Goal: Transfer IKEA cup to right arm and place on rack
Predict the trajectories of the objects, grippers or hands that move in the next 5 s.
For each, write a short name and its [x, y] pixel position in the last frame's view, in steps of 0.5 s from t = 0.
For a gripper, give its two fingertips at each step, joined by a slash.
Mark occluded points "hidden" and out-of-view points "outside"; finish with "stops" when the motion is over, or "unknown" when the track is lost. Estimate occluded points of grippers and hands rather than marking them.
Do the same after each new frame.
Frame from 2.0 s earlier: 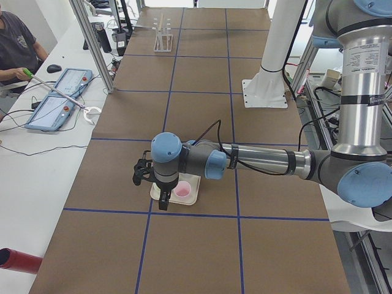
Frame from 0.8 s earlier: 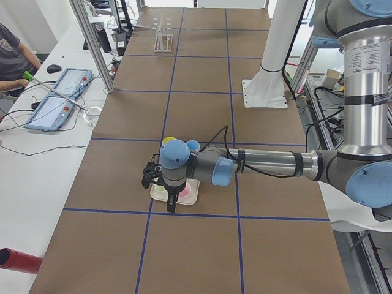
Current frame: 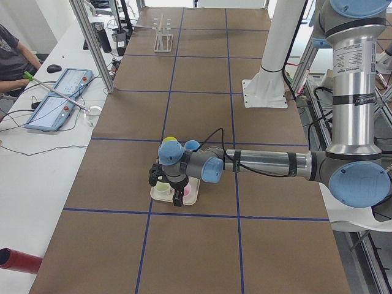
pink cup: [183, 190] [183, 190] [183, 190] [183, 190] [181, 188] [177, 172] [173, 139] [170, 101] [174, 70] [189, 47] [196, 35]
robot's left gripper: [180, 203]/[184, 184] [179, 204]/[183, 185] [180, 209]/[184, 190] [180, 205]/[183, 195] [180, 197]/[181, 196] [173, 184]/[173, 184] [174, 145]/[174, 144] [172, 105]/[172, 105] [178, 70]/[177, 70] [191, 51]/[191, 51] [199, 41]/[199, 40]
robot's right gripper: [197, 9]/[196, 4] [197, 9]/[196, 5] [197, 9]/[196, 5] [197, 10]/[196, 6] [197, 10]/[196, 6] [196, 10]/[195, 6] [191, 14]/[189, 10] [186, 19]/[185, 18] [183, 23]/[183, 24] [185, 22]/[186, 27] [194, 18]/[193, 29]

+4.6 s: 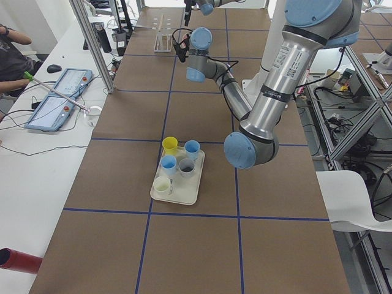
pink cup: [192, 42] [198, 33] [204, 24] [208, 16] [208, 16] [209, 16] [209, 15] [207, 16] [202, 22] [197, 27] [188, 25]
robot's left gripper: [193, 49]/[193, 49] [201, 38]/[201, 38] [208, 28]/[208, 28] [213, 23]/[213, 23] [213, 23]/[213, 22] [213, 23]/[213, 23] [213, 23]/[213, 23] [214, 24]/[212, 22] [215, 29]/[205, 15] [197, 47]/[189, 31] [180, 75]/[175, 58]
robot's right gripper: [187, 21]/[187, 27] [196, 17]/[195, 29] [204, 9]/[202, 25] [207, 7]/[206, 24] [207, 6]/[206, 24] [208, 6]/[207, 24] [209, 7]/[208, 23] [210, 7]/[209, 21] [209, 7]/[208, 20] [204, 18]/[201, 28] [189, 24]/[186, 29]

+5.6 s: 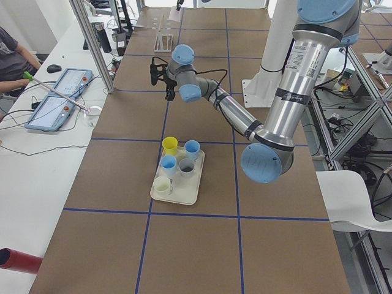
pink cup: [175, 14] [175, 13] [173, 16] [171, 20] [169, 23] [167, 24] [168, 28] [168, 33] stops
robot's left gripper: [167, 98]/[166, 82] [166, 104]/[165, 88] [167, 106]/[165, 90] [167, 106]/[165, 90] [166, 106]/[165, 90] [166, 106]/[165, 91] [165, 107]/[164, 91] [162, 121]/[163, 106] [161, 151]/[167, 136] [152, 183]/[159, 167] [141, 196]/[147, 177]
robot's right gripper: [178, 12]/[177, 12] [178, 12]/[177, 10] [174, 15]/[174, 12] [173, 19]/[172, 16] [170, 21]/[170, 18] [169, 23]/[169, 19] [170, 26]/[170, 22] [170, 26]/[170, 21] [169, 24]/[169, 19] [172, 21]/[171, 16] [173, 21]/[172, 17]

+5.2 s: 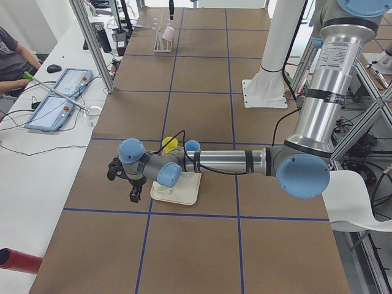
pale green cup: [162, 186] hidden hidden hidden [162, 186] [160, 176] [156, 156] [153, 143] hidden hidden hidden
robot's left gripper: [139, 198]/[145, 179] [141, 200]/[147, 182] [152, 203]/[158, 185] [158, 203]/[163, 187] [162, 197]/[164, 192] [164, 188]/[164, 187] [155, 174]/[155, 173] [154, 134]/[154, 133] [166, 92]/[166, 92] [185, 62]/[185, 61] [196, 49]/[196, 49]
robot's right gripper: [173, 21]/[172, 17] [173, 22]/[173, 18] [174, 23]/[173, 19] [174, 23]/[173, 19] [174, 23]/[173, 19] [174, 23]/[174, 19] [174, 22]/[174, 18] [175, 20]/[175, 17] [176, 23]/[178, 23] [182, 20]/[183, 26] [188, 14]/[188, 26]

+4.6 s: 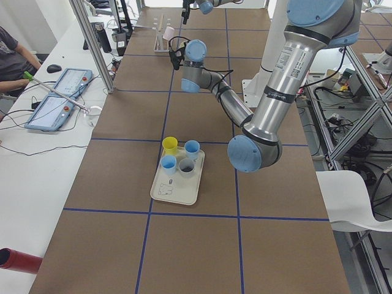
pale green cup: hidden hidden hidden [207, 26] [210, 22] [211, 20] [211, 20] [211, 19] [211, 19] [209, 19] [200, 21]
robot's left gripper: [189, 58]/[189, 58] [197, 47]/[197, 46] [207, 38]/[207, 38] [210, 33]/[210, 33] [215, 29]/[214, 28] [215, 27]/[215, 26] [215, 26]/[215, 26] [215, 26]/[215, 25] [215, 26]/[215, 25] [212, 29]/[206, 18] [196, 56]/[189, 39]
robot's right gripper: [183, 19]/[184, 25] [189, 13]/[190, 26] [197, 10]/[196, 26] [203, 7]/[201, 25] [207, 9]/[205, 27] [209, 9]/[208, 27] [210, 9]/[208, 27] [210, 9]/[209, 27] [211, 12]/[210, 25] [210, 12]/[209, 25] [204, 12]/[202, 25]

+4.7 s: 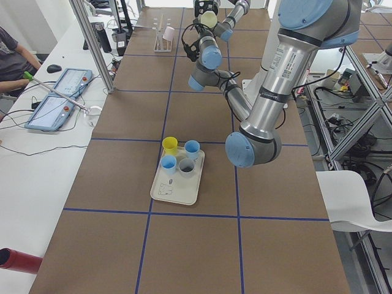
pale green cup: [208, 19] [192, 23] [178, 22] [170, 14] [161, 5] [165, 8] [169, 12] [169, 16] [169, 18] stops
robot's left gripper: [205, 39]/[197, 24] [183, 75]/[178, 57] [163, 102]/[160, 83] [152, 118]/[151, 99] [140, 137]/[142, 118] [139, 153]/[143, 135] [144, 159]/[148, 141] stops
robot's right gripper: [209, 12]/[208, 25] [196, 15]/[194, 26] [178, 19]/[176, 26] [164, 9]/[164, 12] [161, 3]/[161, 2] [168, 6]/[167, 4] [171, 13]/[170, 10] [170, 16]/[169, 13] [170, 19]/[169, 15] [170, 20]/[169, 17] [169, 22]/[168, 19]

